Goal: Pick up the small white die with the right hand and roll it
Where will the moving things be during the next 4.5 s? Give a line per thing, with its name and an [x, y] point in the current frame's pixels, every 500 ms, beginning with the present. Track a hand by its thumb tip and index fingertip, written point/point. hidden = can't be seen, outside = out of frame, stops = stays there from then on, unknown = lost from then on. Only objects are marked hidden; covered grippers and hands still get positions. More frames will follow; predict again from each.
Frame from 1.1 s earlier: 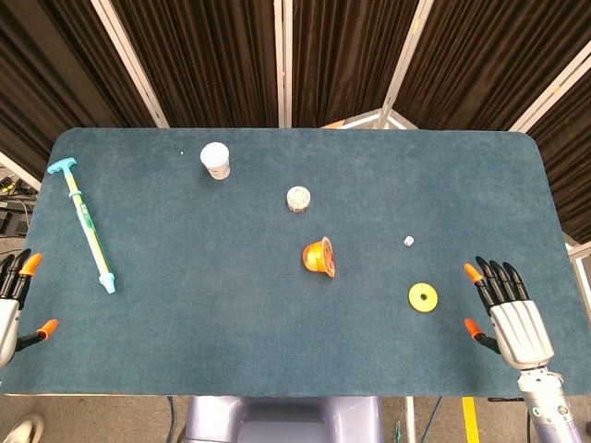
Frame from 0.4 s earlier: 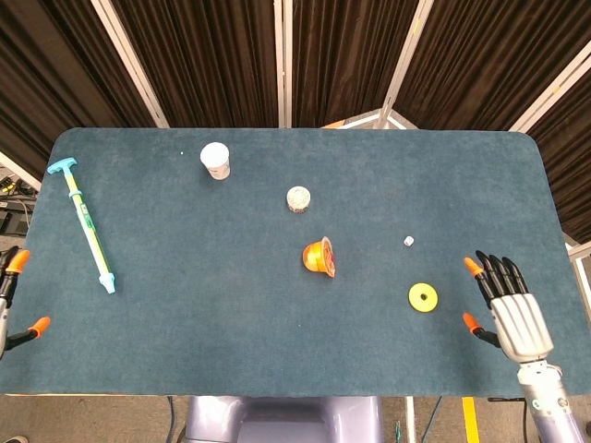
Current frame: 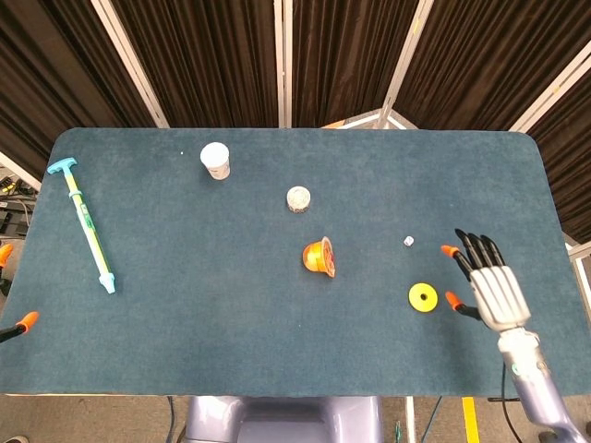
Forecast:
small white die: [408, 241] [408, 241] [408, 241] [408, 241] [408, 241] [407, 239] [402, 234] [387, 235] [384, 261] [392, 282]
left robot hand: [37, 314]/[12, 246] [36, 310]/[12, 243] [37, 307]/[14, 240] [38, 306]/[16, 239] [38, 305]/[16, 238] [40, 306]/[19, 239] [41, 306]/[20, 239] [42, 307]/[21, 239] [43, 308]/[22, 240] [46, 309]/[26, 242]
right robot hand: [447, 293]/[442, 247] [424, 260]/[418, 221] [415, 251]/[413, 223] [412, 251]/[411, 229] [409, 250]/[409, 234] [407, 244]/[408, 234] [403, 239]/[403, 229] [391, 235]/[388, 221] [399, 242]/[393, 211] [417, 257]/[413, 219]

